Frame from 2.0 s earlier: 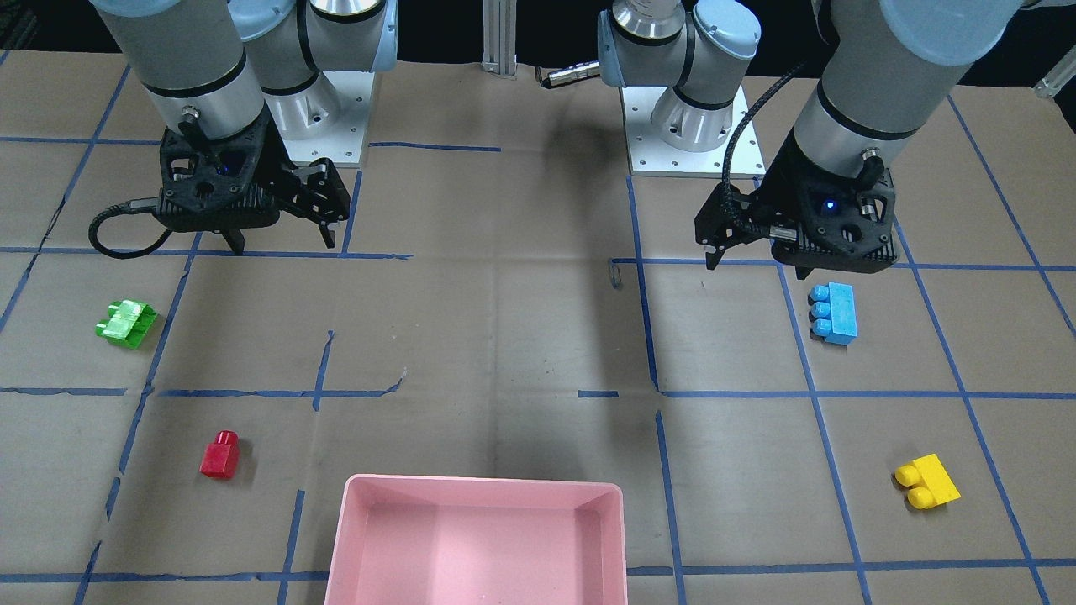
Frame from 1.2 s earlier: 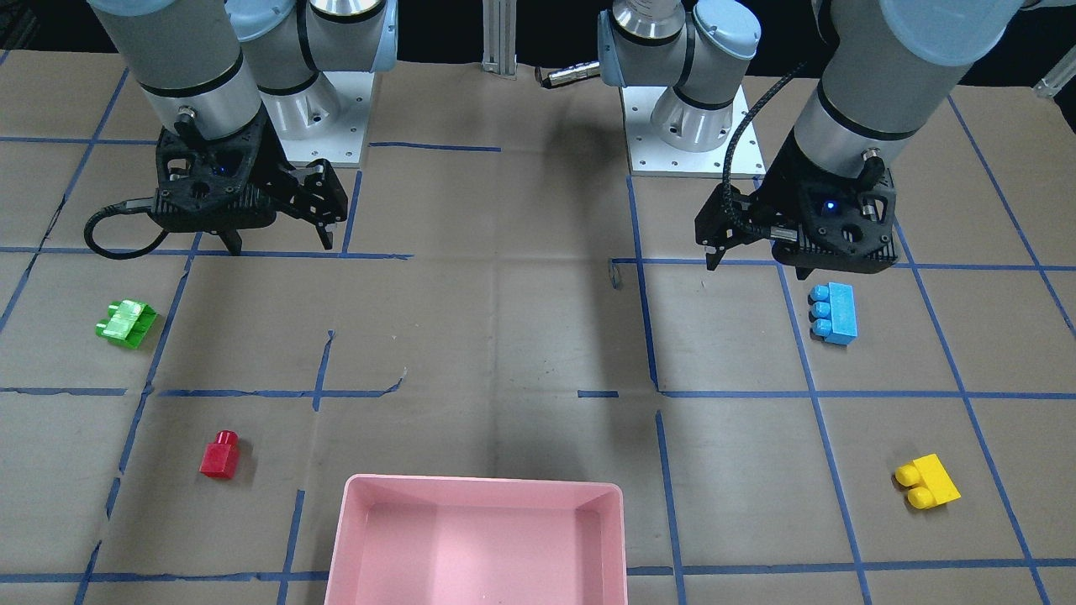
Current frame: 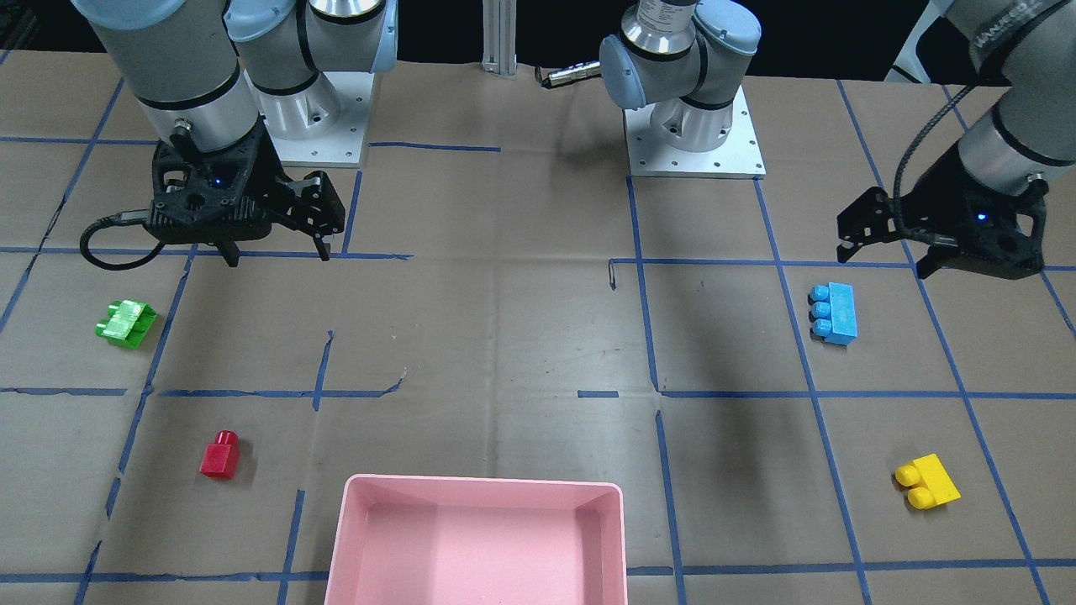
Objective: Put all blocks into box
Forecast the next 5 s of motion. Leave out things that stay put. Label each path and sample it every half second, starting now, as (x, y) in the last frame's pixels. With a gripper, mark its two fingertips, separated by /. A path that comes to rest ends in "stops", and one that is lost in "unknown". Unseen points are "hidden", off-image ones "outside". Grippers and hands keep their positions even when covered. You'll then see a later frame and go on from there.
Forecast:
blue block: (834, 313) (834, 313) (834, 313) (834, 313) (834, 313) (834, 313) (834, 313) (832, 314) (834, 314) (839, 315) (863, 326)
robot's left gripper: (910, 274)/(837, 259) (965, 268)/(899, 247) (945, 287)/(883, 267) (899, 313)/(843, 295) (881, 332)/(827, 315) (864, 338)/(813, 321) (852, 332)/(802, 316) (842, 330)/(800, 315) (842, 328)/(803, 315) (847, 325)/(814, 315) (902, 332)/(863, 320)
robot's right gripper: (326, 257)/(244, 262) (318, 258)/(235, 263) (236, 254)/(147, 267) (91, 242)/outside (61, 251)/outside (118, 269)/(54, 265) (142, 288)/(84, 283) (139, 313)/(83, 309) (146, 324)/(89, 320) (151, 324)/(96, 320) (150, 320)/(98, 314)

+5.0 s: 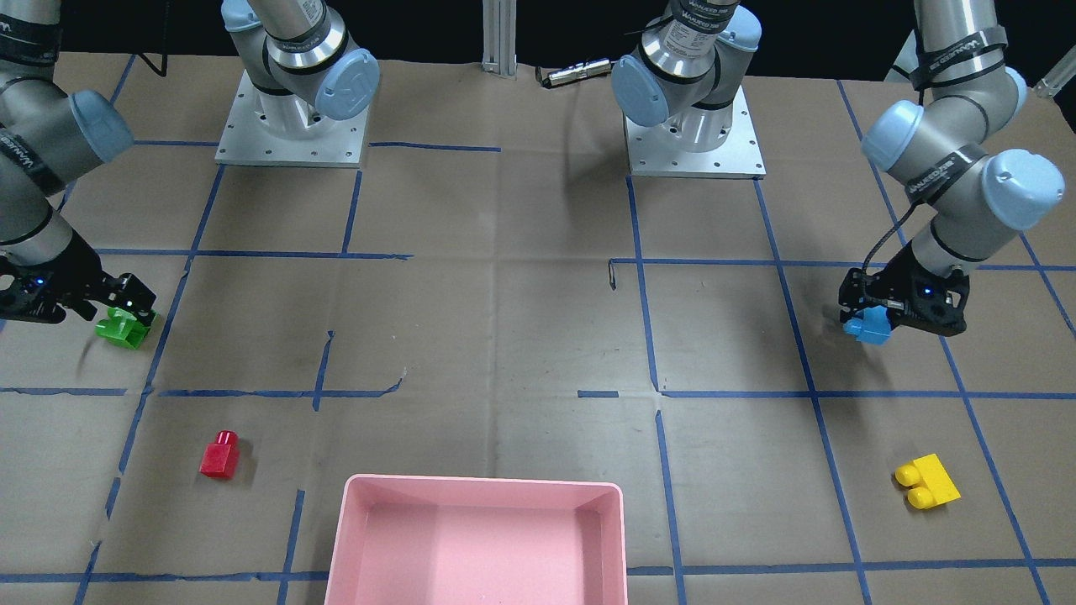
green block: (123, 326) hidden hidden hidden hidden (37, 444) (180, 462) (313, 484) (393, 527) (473, 569) (491, 578)
blue block: (868, 319) (818, 387) (768, 454) (718, 521) (614, 544) (532, 562) (546, 572) (557, 580) stops
robot's left gripper: (895, 331)/(857, 320) (954, 348)/(909, 334) (898, 426)/(847, 416) (755, 545)/(699, 542) (597, 578)/(544, 580) (565, 576)/(502, 581) (606, 571)/(521, 581) (782, 535)/(693, 540) (983, 490)/(907, 503) (1040, 476)/(975, 492) (1020, 491)/(963, 507)
robot's right gripper: (151, 320)/(98, 315) (144, 323)/(108, 319) (118, 329)/(80, 325) (4, 361)/outside outside (42, 432)/outside (138, 439)/(74, 467) (355, 467)/(302, 499) (480, 535)/(433, 572) (506, 525)/(436, 584) (353, 540)/(266, 582)

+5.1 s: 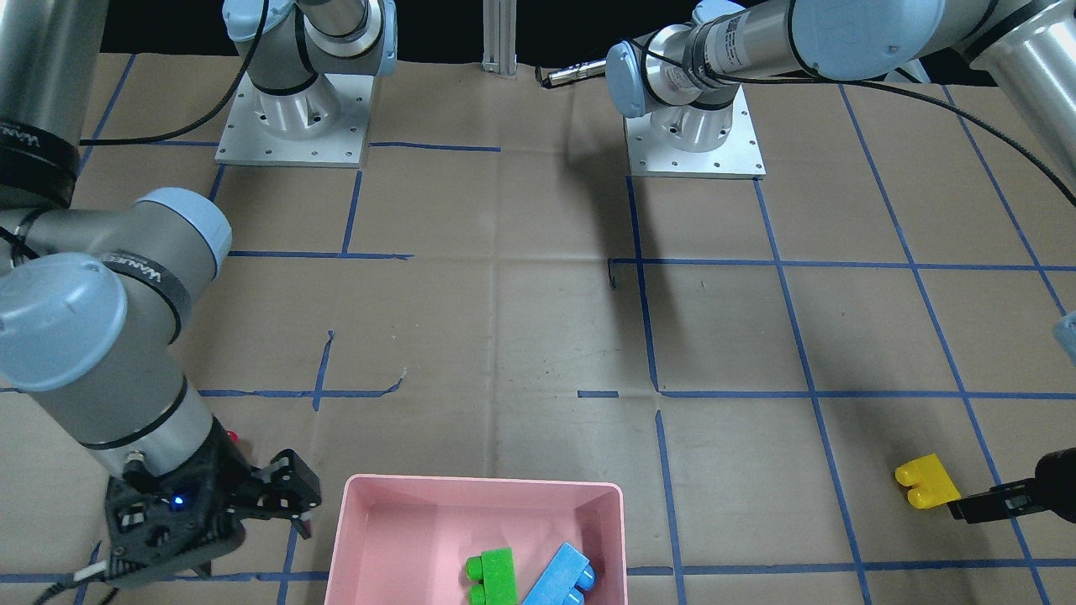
red block: (220, 454) (220, 454) (220, 454) (220, 454) (216, 456) (209, 463) (194, 488) (180, 514) (171, 535) (224, 535) (315, 539)
yellow block: (926, 481) (926, 481) (928, 480) (931, 479) (955, 473) (948, 476) (824, 517) (700, 557) (580, 593) (529, 595) (527, 593)
robot's left gripper: (1010, 493)/(954, 510) (968, 492)/(915, 507) (953, 477)/(902, 492) (946, 473)/(905, 485) (955, 472)/(920, 481) (976, 467)/(933, 475) (889, 524)/(832, 527) (681, 569)/(624, 572) (584, 573)/(529, 574) (599, 569)/(516, 570) (748, 513)/(664, 511)
robot's right gripper: (307, 528)/(217, 562) (220, 477)/(140, 484) (234, 456)/(166, 452) (244, 455)/(179, 449) (246, 450)/(200, 446) (230, 455)/(206, 453) (169, 495)/(138, 496) (171, 530)/(133, 539) (202, 526)/(165, 536) (211, 526)/(175, 536) (344, 528)/(313, 539)

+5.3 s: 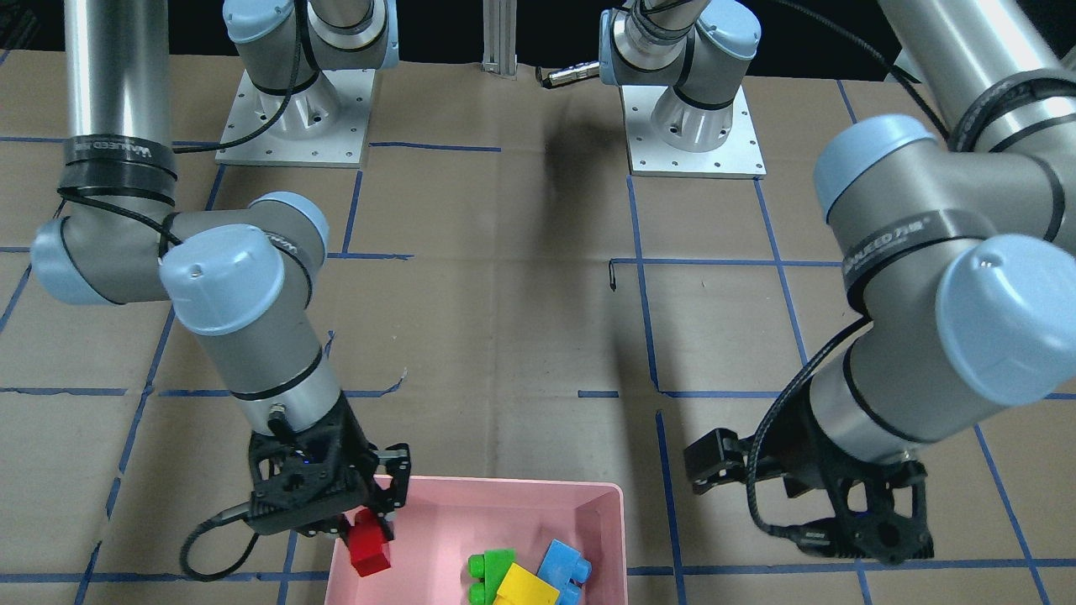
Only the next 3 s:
red block: (368, 541) (410, 575) (439, 598) hidden hidden hidden hidden
robot's left gripper: (813, 432)/(728, 427) (810, 305)/(729, 301) (783, 261)/(702, 257) stops
robot's right gripper: (440, 554)/(409, 564) (505, 582)/(452, 603) (514, 569)/(430, 600) (439, 535)/(351, 559) (303, 322)/(207, 334) (321, 207)/(234, 215) (325, 203)/(242, 209)

